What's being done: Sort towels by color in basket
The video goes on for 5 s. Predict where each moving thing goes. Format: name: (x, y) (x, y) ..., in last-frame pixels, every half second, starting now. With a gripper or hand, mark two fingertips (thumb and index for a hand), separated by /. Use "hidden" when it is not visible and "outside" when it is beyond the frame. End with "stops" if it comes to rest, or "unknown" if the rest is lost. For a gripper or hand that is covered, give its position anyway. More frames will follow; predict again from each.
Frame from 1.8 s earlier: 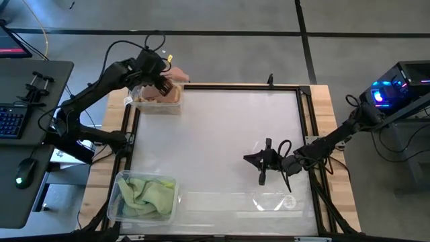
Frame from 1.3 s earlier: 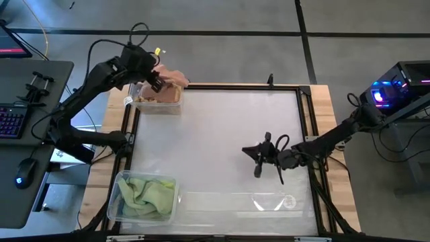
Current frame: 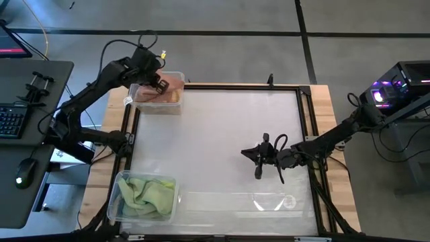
robot's left gripper: (158, 78)/(158, 78) (158, 95)/(158, 96) (157, 85)/(158, 86) (170, 90)/(171, 90) (160, 77)/(161, 78) (151, 85)/(152, 85) (149, 83)/(150, 83) (173, 90)/(173, 90) (167, 84)/(167, 84) (156, 85)/(156, 85) (156, 84)/(156, 84)

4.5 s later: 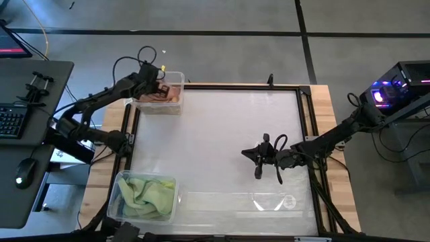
robot's left gripper: (156, 85)/(156, 85) (156, 84)/(156, 84) (167, 105)/(167, 105) (160, 116)/(160, 116) (158, 119)/(158, 119) (166, 127)/(166, 127) (170, 134)/(170, 134) stops
robot's right gripper: (242, 153)/(242, 152) (242, 154)/(242, 153) (260, 157)/(260, 156) (264, 141)/(264, 141) (266, 145)/(266, 144) (266, 147)/(266, 146) (266, 148)/(266, 147) (265, 147)/(265, 146) (267, 148)/(267, 148) (270, 139)/(270, 139) (270, 139)/(270, 139)

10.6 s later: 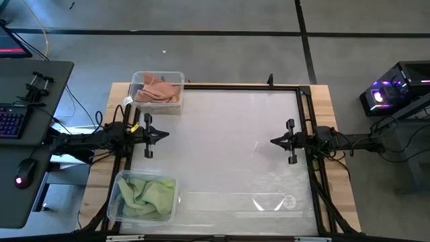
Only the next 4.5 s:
human hand: outside outside outside outside outside outside (0, 185)/(5, 175) (6, 177)/(14, 168) (11, 171)/(22, 163) (11, 171)/(23, 163)

